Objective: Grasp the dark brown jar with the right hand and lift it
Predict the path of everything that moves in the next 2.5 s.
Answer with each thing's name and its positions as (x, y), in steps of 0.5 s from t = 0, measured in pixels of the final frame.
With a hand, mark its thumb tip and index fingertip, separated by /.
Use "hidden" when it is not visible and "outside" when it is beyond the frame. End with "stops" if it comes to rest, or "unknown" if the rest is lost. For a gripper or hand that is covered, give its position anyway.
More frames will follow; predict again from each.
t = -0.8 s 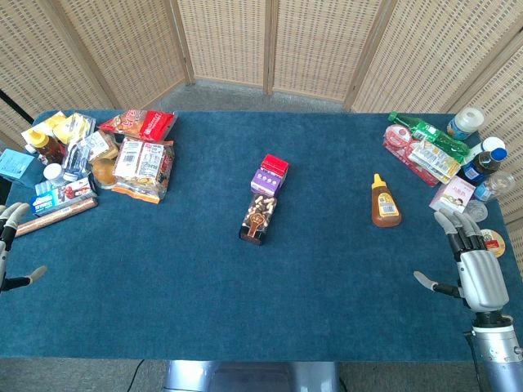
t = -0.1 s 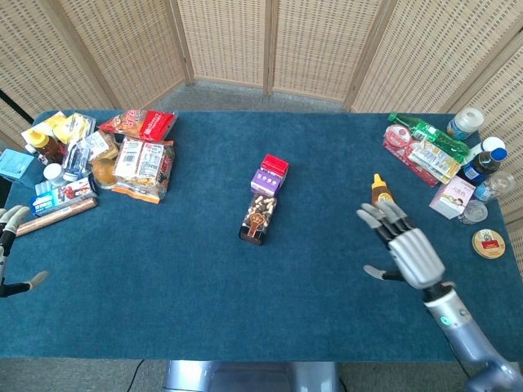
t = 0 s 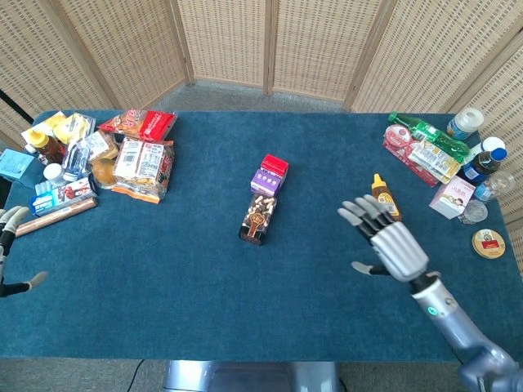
dark brown jar: (257, 219) (257, 219) (257, 219) (257, 219) (260, 219) (274, 223)
right robot hand: (352, 264)/(338, 210) (306, 256)/(270, 216) (290, 243)/(248, 211) (277, 237)/(242, 214) (270, 234)/(240, 221) (280, 235)/(255, 230)

